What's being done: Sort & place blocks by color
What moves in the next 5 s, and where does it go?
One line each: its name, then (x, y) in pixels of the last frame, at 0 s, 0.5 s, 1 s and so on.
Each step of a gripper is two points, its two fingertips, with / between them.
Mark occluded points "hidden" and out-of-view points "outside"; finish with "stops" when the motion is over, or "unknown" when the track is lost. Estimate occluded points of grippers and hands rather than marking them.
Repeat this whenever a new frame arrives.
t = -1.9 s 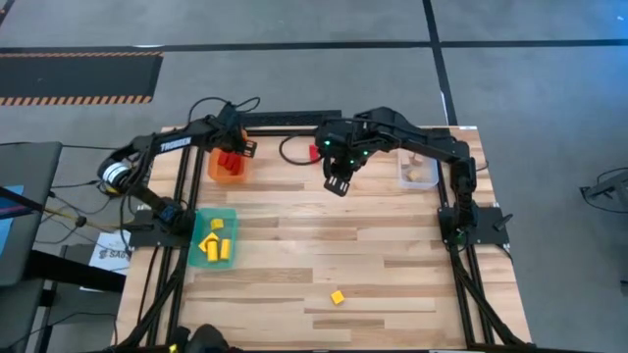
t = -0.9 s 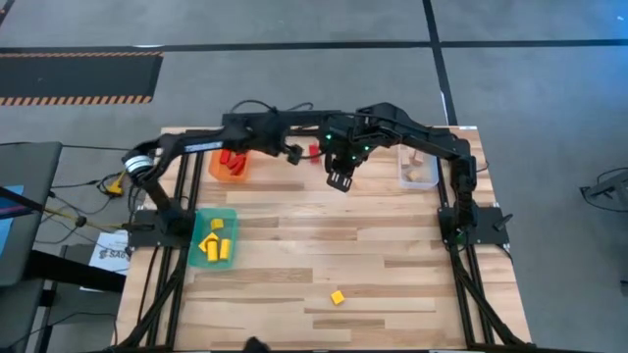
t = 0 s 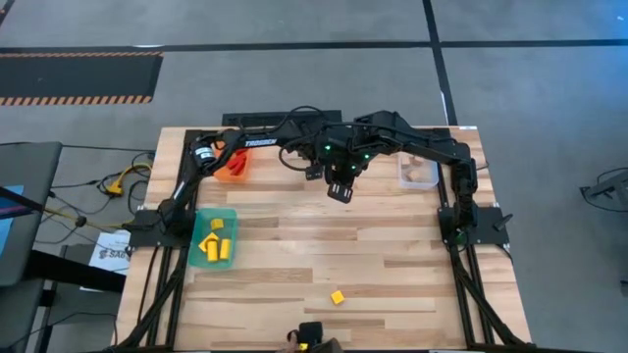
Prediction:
red block: hidden hidden (313, 152) (313, 152) (313, 152) (313, 153) (313, 153) (312, 152) (312, 151) (293, 148) (253, 144)
robot's left gripper: (318, 152)/(319, 168) (301, 160)/(303, 174) (313, 135)/(319, 148) (303, 140)/(312, 149) (304, 140)/(310, 151) (306, 148)/(308, 160) (306, 147)/(309, 160) (306, 141)/(310, 150) (308, 143)/(309, 146) (299, 142)/(300, 142) (237, 137)/(238, 137)
robot's right gripper: (336, 183)/(338, 176) (336, 183)/(338, 176) (339, 176)/(341, 169) (346, 163)/(348, 156) (346, 164)/(347, 158) (344, 170)/(346, 163) (344, 173)/(346, 166) (344, 173)/(346, 166) (344, 173)/(346, 166) (351, 174)/(353, 166) (355, 172)/(357, 164)

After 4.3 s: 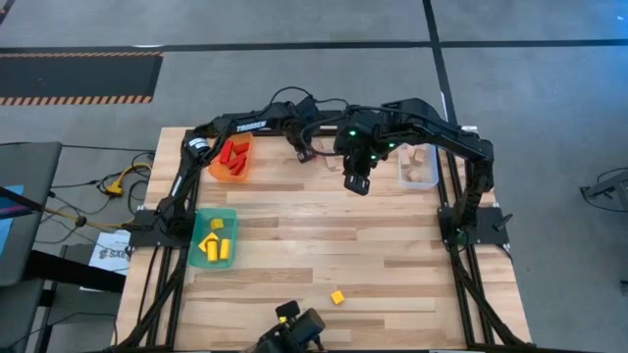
red block: (311, 150) (265, 145) (244, 142) (240, 142) (240, 145) (240, 148) hidden (240, 148) stops
robot's left gripper: (306, 147)/(307, 147) (270, 134)/(270, 135) (226, 142)/(227, 143) (227, 138)/(228, 139) (225, 131)/(236, 135) (263, 135)/(272, 143) (295, 176)/(296, 189) (299, 181)/(300, 195) (293, 188)/(293, 202) (288, 192)/(286, 207) (288, 192)/(286, 207)
robot's right gripper: (345, 175)/(347, 168) (356, 171)/(358, 164) (349, 172)/(351, 164) (347, 177)/(349, 170) (347, 177)/(349, 170) (349, 179)/(351, 172) (355, 184)/(358, 178) (365, 219)/(369, 216) (337, 272)/(342, 269) (329, 294)/(339, 290) (329, 297)/(346, 290)

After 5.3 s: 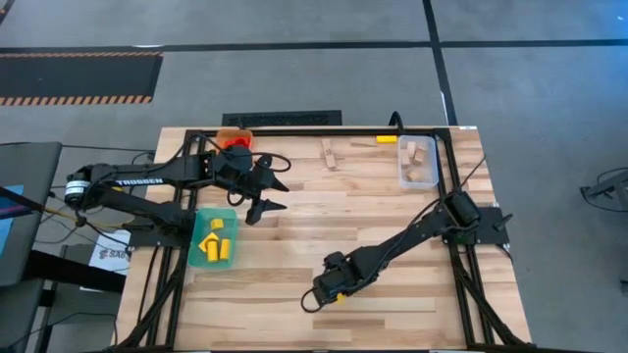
yellow cube: (338, 297) (338, 298) hidden hidden (352, 238) (345, 216) (330, 206) (319, 205) (308, 204) (265, 207) hidden
robot's left gripper: (288, 192)/(286, 207) (288, 192)/(286, 207) (289, 191)/(286, 206) (290, 184)/(289, 199) (291, 177)/(293, 191) (304, 193)/(301, 209) (320, 196)/(318, 215) (320, 193)/(318, 215) (320, 199)/(319, 208) (264, 201)/(264, 208) (228, 221)/(230, 227)
robot's right gripper: (329, 297)/(345, 290) (328, 303)/(344, 295) (335, 297)/(342, 293) (340, 272)/(345, 267) (347, 244)/(349, 240) (344, 212)/(343, 210) (325, 204)/(323, 202) (311, 202)/(309, 200) (311, 200)/(308, 198) (310, 188)/(308, 185) (310, 191)/(309, 187)

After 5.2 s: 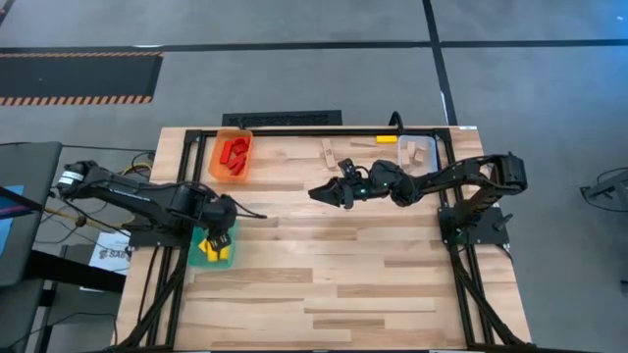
robot's left gripper: (224, 223)/(226, 229) (229, 224)/(230, 231) (240, 198)/(240, 221) (265, 172)/(268, 190) (272, 166)/(276, 180) (271, 164)/(277, 176) (271, 167)/(276, 179) stops
robot's right gripper: (310, 194)/(309, 191) (311, 196)/(309, 192) (311, 195)/(308, 192) (309, 189)/(317, 183) (328, 158)/(340, 155) (326, 158)/(338, 151) (323, 161)/(336, 155) (318, 158)/(330, 151) (319, 155)/(325, 152) (326, 153)/(326, 153) (330, 161)/(330, 161)

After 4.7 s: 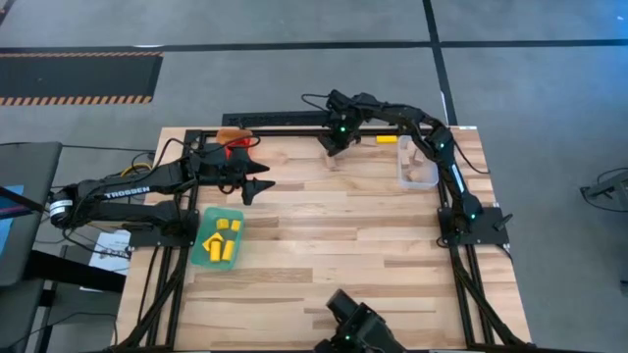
long natural wood block: (329, 154) (329, 155) (335, 161) (339, 165) (339, 165) hidden hidden hidden hidden (408, 160) (408, 160)
robot's right gripper: (327, 156)/(328, 156) (332, 164)/(332, 163) (347, 171)/(348, 171) (343, 164)/(345, 163) (338, 173)/(349, 167) (344, 181)/(349, 176) (378, 158)/(383, 156) (412, 165)/(420, 164) (388, 137)/(408, 136) (370, 139)/(381, 136) (381, 140)/(382, 139)

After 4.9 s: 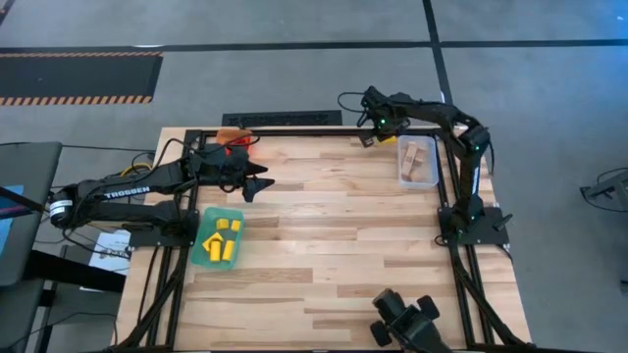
long yellow block: (386, 140) (365, 157) (336, 201) (328, 211) (320, 222) (318, 224) (319, 224) (296, 214) (259, 212) (229, 221) (228, 221)
robot's left gripper: (268, 170)/(274, 181) (268, 170)/(274, 181) (267, 177)/(272, 189) (269, 187)/(271, 201) (287, 192)/(288, 208) (314, 206)/(318, 223) (319, 216)/(324, 231) (314, 228)/(315, 232) (254, 204)/(256, 207) (228, 222)/(231, 224) (224, 220)/(233, 223)
robot's right gripper: (381, 140)/(382, 140) (362, 158)/(362, 158) (332, 201)/(332, 201) (311, 221)/(311, 221) (336, 196)/(336, 196) (373, 182)/(373, 182) (378, 190)/(378, 190) (378, 190)/(378, 190) (364, 185)/(364, 185) (355, 186)/(356, 186) (353, 186)/(354, 185)

